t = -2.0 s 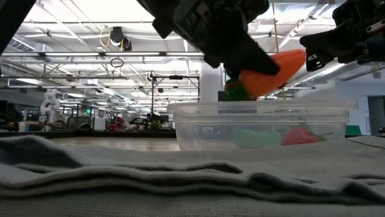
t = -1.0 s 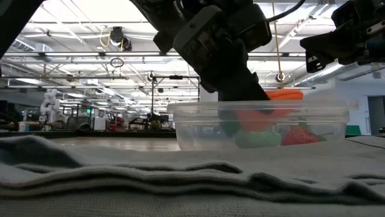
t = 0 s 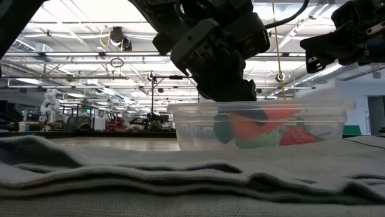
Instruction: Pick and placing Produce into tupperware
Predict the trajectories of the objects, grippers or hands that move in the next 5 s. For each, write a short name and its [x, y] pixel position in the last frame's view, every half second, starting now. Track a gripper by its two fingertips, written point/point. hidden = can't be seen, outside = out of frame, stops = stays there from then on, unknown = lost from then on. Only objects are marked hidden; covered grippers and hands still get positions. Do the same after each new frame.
orange toy carrot: [256, 122] [255, 123] [253, 133] [244, 135] [244, 134] [244, 134] [244, 134] [251, 134] stops
red toy strawberry: [300, 137] [299, 137] [299, 136] [298, 136] [299, 135] [299, 135] [299, 135] [311, 134] [316, 134] stops
robot's left gripper: [268, 127]/[262, 121] [268, 126]/[262, 120] [266, 127]/[257, 118] [268, 121]/[257, 112] [259, 79]/[253, 72] [240, 103]/[240, 103] [222, 124]/[222, 124] [217, 127]/[217, 127] [225, 115]/[224, 116] [205, 46]/[205, 45] [158, 24]/[158, 24]

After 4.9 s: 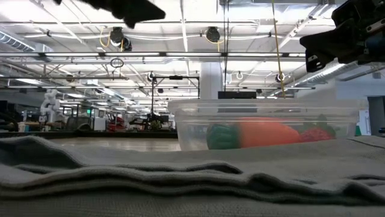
robot's left gripper: [166, 17]/[166, 16] [141, 44]/[140, 43] [135, 47]/[135, 47] [117, 54]/[117, 54] [106, 56]/[106, 56] [105, 59]/[105, 59] [106, 59]/[105, 59] [106, 59]/[105, 59] [105, 59]/[105, 59] [106, 60]/[105, 59] [105, 62]/[104, 62]
robot's right gripper: [301, 43]/[301, 43] [301, 43]/[301, 43] [301, 33]/[301, 33] [301, 33]/[301, 33] [300, 39]/[300, 39] [284, 56]/[284, 56] [271, 50]/[271, 50] [249, 55]/[249, 55] [246, 74]/[244, 80] [253, 90]/[246, 98] [258, 103]/[246, 109]

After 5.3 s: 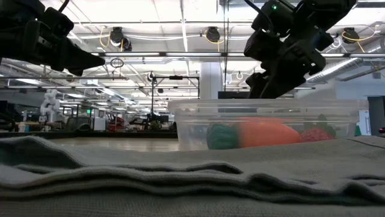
robot's left gripper: [105, 64]/[104, 63] [105, 64]/[104, 64] [105, 64]/[104, 64] [104, 66]/[103, 65] [104, 67]/[103, 66] [104, 67]/[103, 66] [104, 67]/[103, 66] [104, 68]/[103, 67] [104, 68]/[103, 67] [104, 68]/[103, 67] [103, 71]/[102, 71]
robot's right gripper: [258, 103]/[246, 108] [263, 113]/[250, 116] [263, 112]/[248, 114] [259, 124]/[243, 125] [264, 123]/[246, 125] [265, 124]/[248, 126] [265, 129]/[249, 130] [271, 136]/[250, 133] [279, 144]/[256, 139] [273, 143]/[250, 138] [266, 154]/[245, 148]

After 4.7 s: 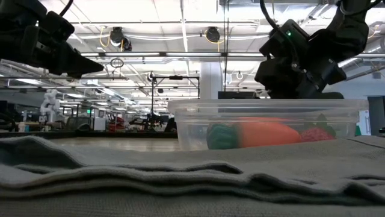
green toy pea pod: hidden hidden hidden hidden [257, 73] [261, 58] [262, 43] [262, 39] [265, 25] [265, 14] [239, 41]
robot's right gripper: [268, 150]/[247, 144] [265, 155]/[248, 149] [262, 148]/[250, 145] [255, 110]/[246, 110] [255, 76]/[247, 78] [260, 62]/[252, 67] [259, 45]/[252, 52] [258, 39]/[251, 47] [263, 24]/[253, 35] [262, 10]/[249, 24] [238, 49]/[228, 60]

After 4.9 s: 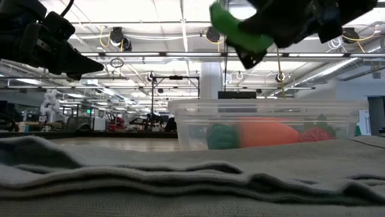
orange toy carrot: [254, 133] [254, 133] [255, 134] [257, 134] [260, 134] stops
green toy pea pod: [240, 31] [236, 81] [235, 96] [236, 108] [239, 115] [242, 119] [244, 122] [243, 131] [242, 136] stops
robot's right gripper: [239, 27]/[228, 41] [239, 85]/[228, 93] [245, 113]/[234, 119] [240, 116]/[230, 123] [241, 129]/[228, 127] [247, 135]/[233, 131] [246, 134]/[231, 131] [246, 133]/[229, 130] [236, 81]/[224, 82] [235, 71]/[234, 72] [216, 104]/[216, 104]

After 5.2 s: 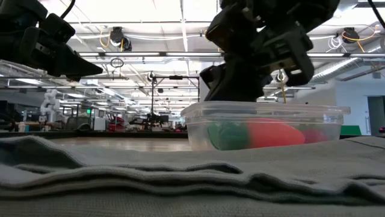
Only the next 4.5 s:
orange toy carrot: [262, 134] [254, 134] [233, 134] stops
green toy pea pod: [242, 136] [238, 135] [232, 133] stops
clear plastic container: [265, 128] [261, 128] [245, 128] stops
red toy strawberry: [310, 135] [308, 135] [288, 135] stops
robot's left gripper: [102, 73]/[101, 72] [102, 73]/[101, 73] [102, 74]/[101, 73] [102, 74]/[101, 73] [102, 74]/[101, 73] [101, 75]/[100, 74] [101, 76]/[100, 76] [101, 76]/[100, 76] [101, 76]/[100, 76] [104, 64]/[104, 64]
robot's right gripper: [204, 111]/[204, 111] [198, 119]/[198, 119] [195, 121]/[195, 121] [196, 120]/[196, 120] [197, 118]/[197, 118] [191, 94]/[191, 94] [195, 107]/[195, 107] [201, 113]/[201, 113] [198, 109]/[198, 109] [209, 57]/[209, 57]

